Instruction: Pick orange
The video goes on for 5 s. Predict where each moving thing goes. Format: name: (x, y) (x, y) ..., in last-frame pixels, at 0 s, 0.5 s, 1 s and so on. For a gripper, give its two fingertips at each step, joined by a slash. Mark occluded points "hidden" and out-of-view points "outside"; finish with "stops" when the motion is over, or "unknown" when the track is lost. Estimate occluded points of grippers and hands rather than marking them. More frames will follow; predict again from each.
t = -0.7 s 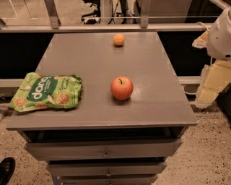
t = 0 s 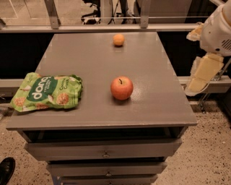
robot gripper: (189, 93)/(188, 37) (167, 80)/(172, 29) (145, 66)/(156, 22) (143, 64)/(156, 22) (134, 56)/(156, 22) (121, 49)/(144, 24) (112, 47)/(134, 26) (108, 47)/(128, 29) (110, 45)/(123, 32) (112, 43)/(120, 35) (116, 42)/(121, 34)

